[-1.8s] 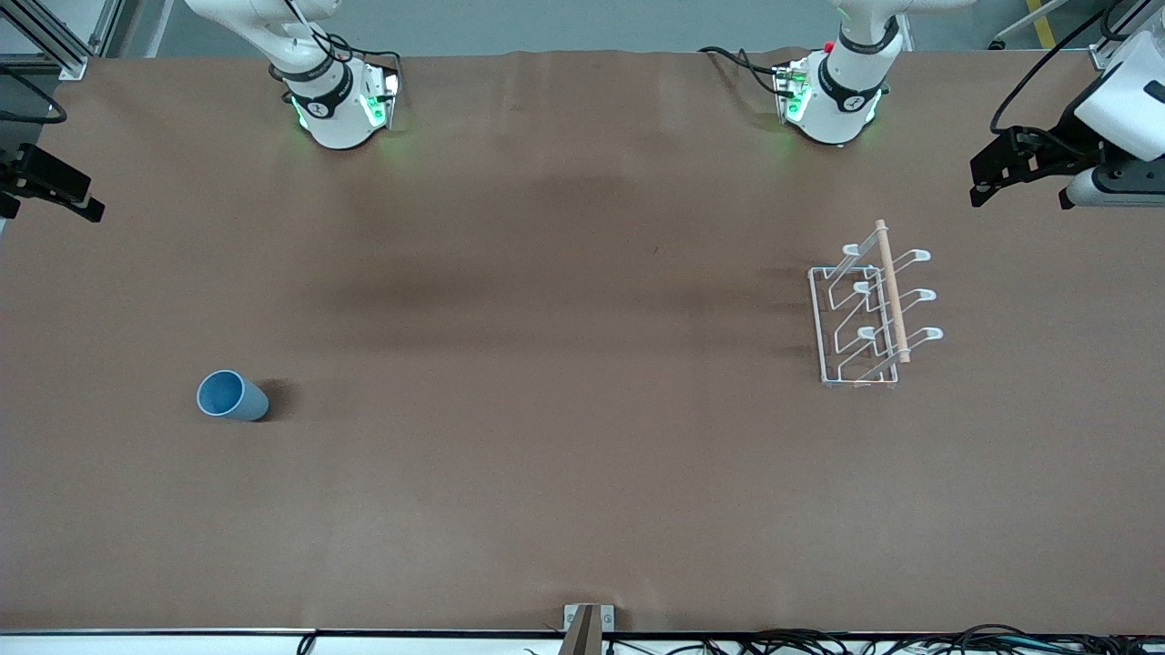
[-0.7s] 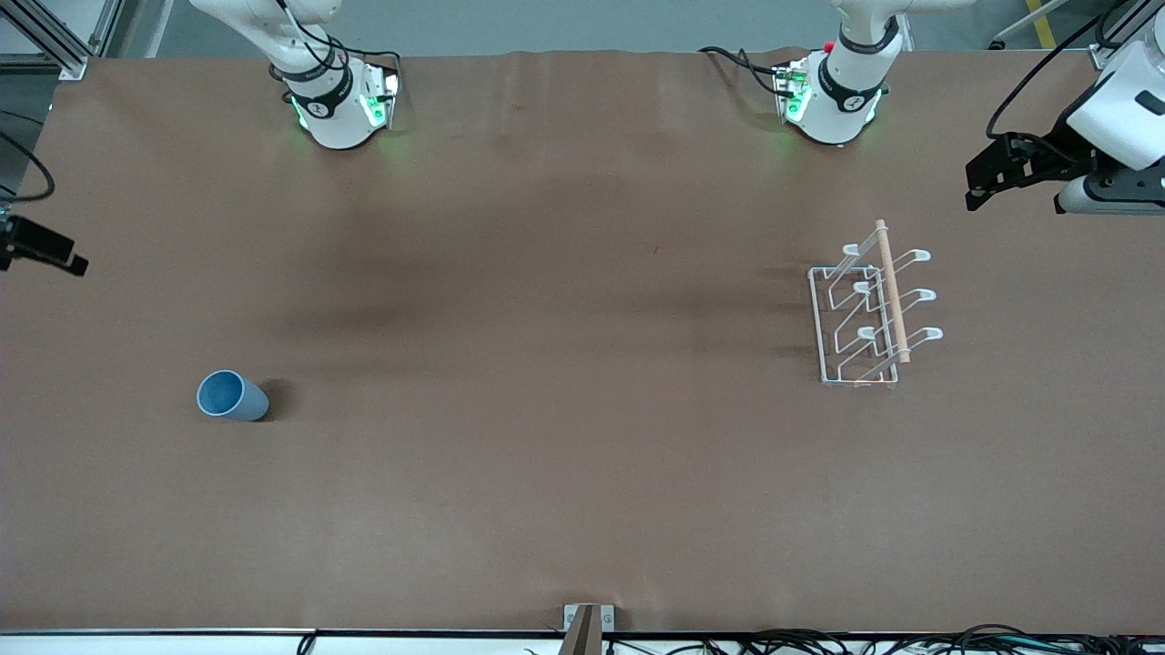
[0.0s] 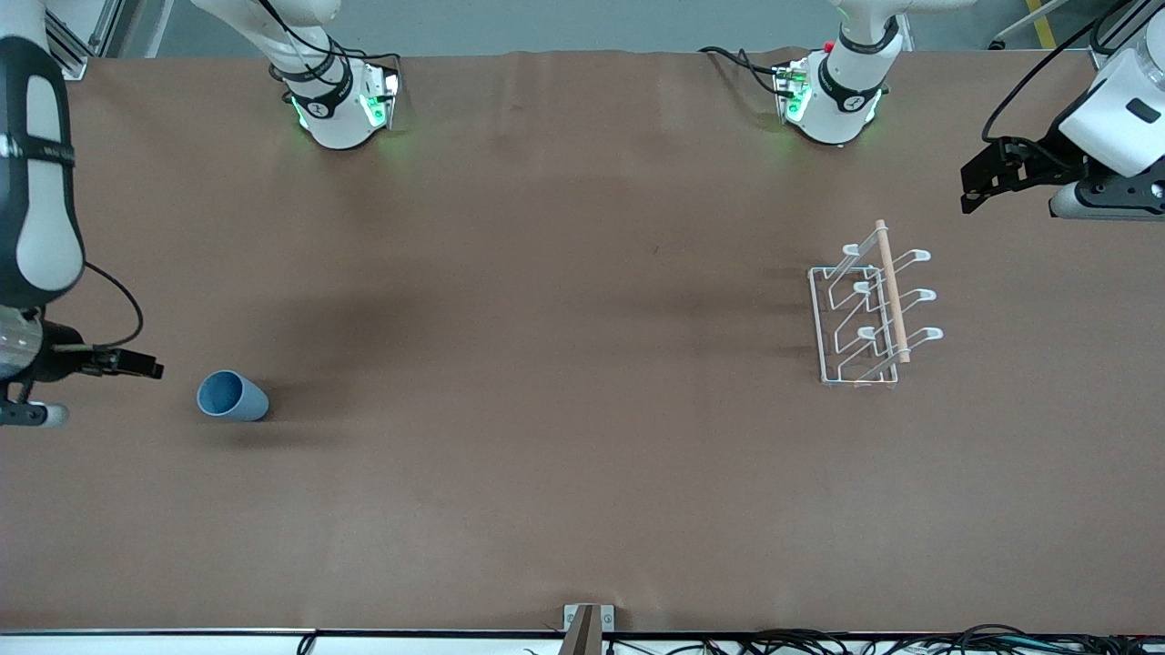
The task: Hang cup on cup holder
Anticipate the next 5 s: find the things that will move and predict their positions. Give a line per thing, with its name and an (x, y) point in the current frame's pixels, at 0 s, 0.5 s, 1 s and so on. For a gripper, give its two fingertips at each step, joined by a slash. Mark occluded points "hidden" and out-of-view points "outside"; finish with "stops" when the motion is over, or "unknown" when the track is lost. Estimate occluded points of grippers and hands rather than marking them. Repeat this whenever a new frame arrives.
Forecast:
blue cup: (233, 395) (233, 395) (240, 393) (247, 392) (295, 364) (371, 320) (431, 268) (467, 228) (490, 218) (500, 217) (514, 212)
robot's left gripper: (967, 208)/(1048, 210) (965, 215)/(1045, 217) (966, 215)/(1045, 217) (966, 216)/(1045, 219) (967, 216)/(1046, 219) (942, 209)/(1020, 218) (793, 148)/(867, 179) (675, 93)/(739, 138) (606, 97)/(656, 154) (557, 115)/(591, 178) (535, 160)/(561, 222)
robot's right gripper: (100, 368)/(155, 371) (148, 394)/(194, 398) (184, 397)/(217, 400) (219, 389)/(222, 389) (247, 367)/(249, 367) (340, 326)/(342, 326) (421, 259)/(422, 258) (451, 231)/(452, 230) (472, 228)/(473, 226) (483, 224)/(485, 223) (492, 219)/(493, 217)

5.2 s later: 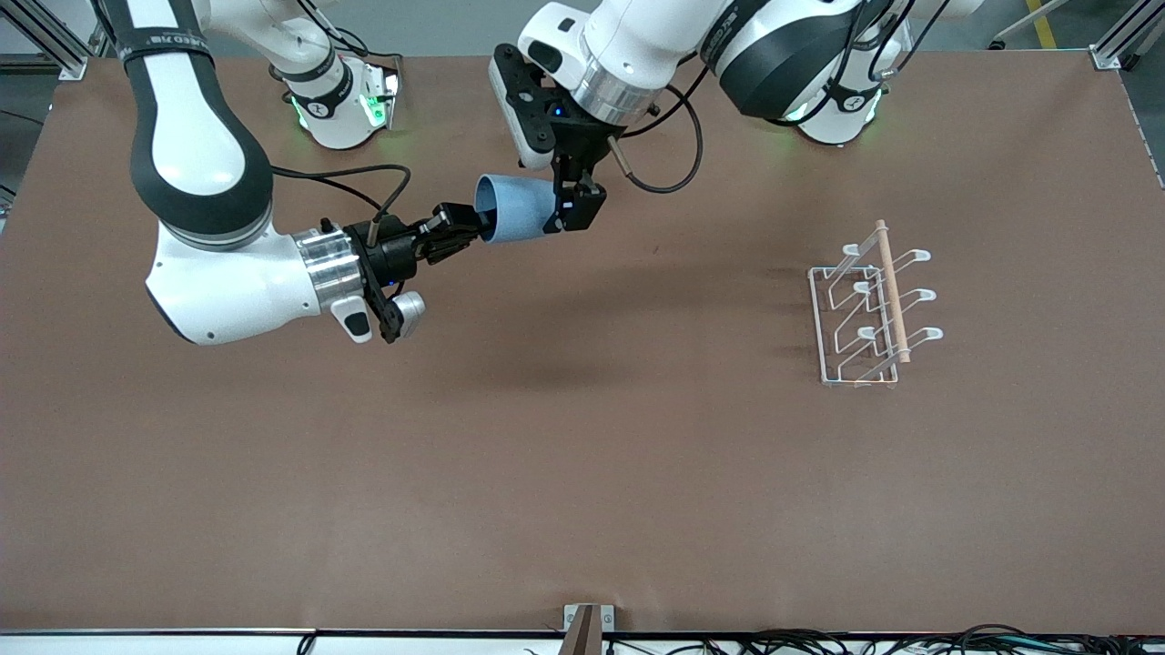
blue cup: (522, 207) (524, 208) (522, 213) (577, 238) (696, 265) (820, 257) (885, 276) (916, 298) (896, 312) (882, 318) (866, 329)
robot's left gripper: (525, 168)/(549, 229) (525, 192)/(544, 251) (524, 207)/(537, 251) (578, 227)/(592, 270) (708, 251)/(720, 297) (837, 233)/(853, 277) (923, 255)/(940, 298) (933, 281)/(943, 324) (912, 296)/(919, 337) (903, 302)/(909, 342) (904, 307)/(909, 346)
robot's right gripper: (504, 217)/(505, 215) (506, 216)/(507, 215) (503, 221)/(506, 218) (449, 263)/(470, 244) (295, 321)/(346, 304) (146, 335)/(212, 326) (19, 307)/(98, 303) outside/(24, 235) outside/(51, 202) outside/(42, 197) outside/(64, 195)

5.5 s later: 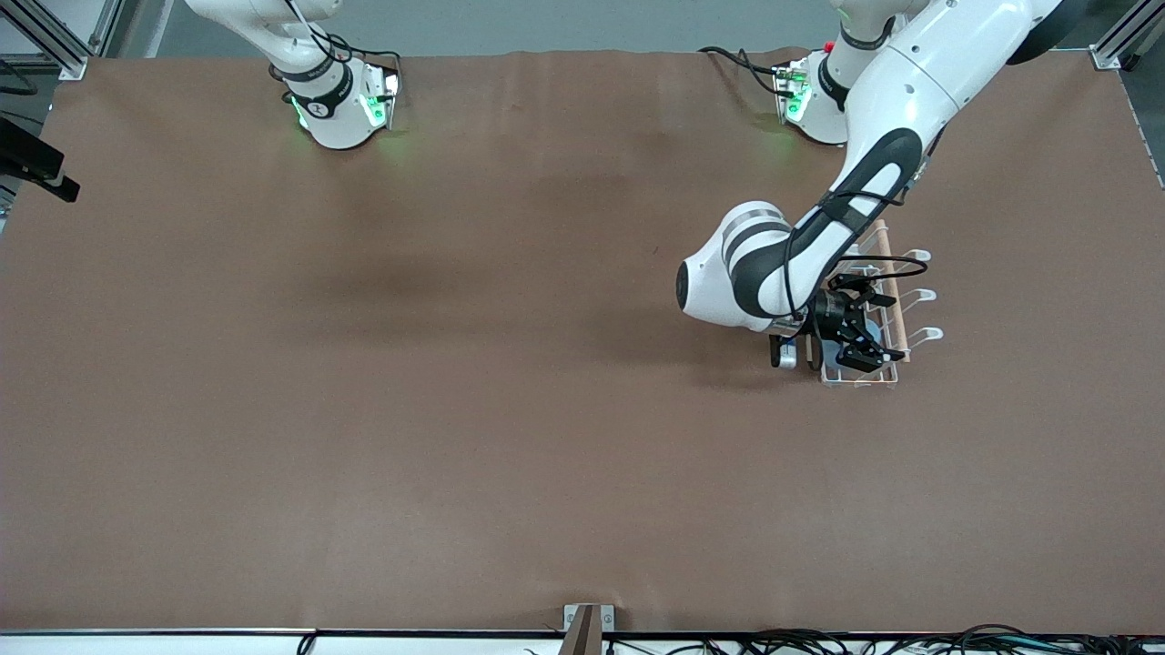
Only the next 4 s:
robot's left gripper: (896, 305)/(905, 353) (890, 310)/(922, 354) (861, 320)/(918, 357) (856, 335)/(926, 367) (898, 300)/(984, 326) (972, 238)/(1067, 249) (979, 187)/(1066, 185) (953, 187)/(1033, 184) (955, 187)/(1033, 186)
robot's right gripper: outside/(73, 194) (15, 196)/(96, 196) (22, 197)/(102, 196) (12, 198)/(94, 198) (15, 200)/(96, 200) (10, 201)/(91, 202) outside/(71, 199) stops

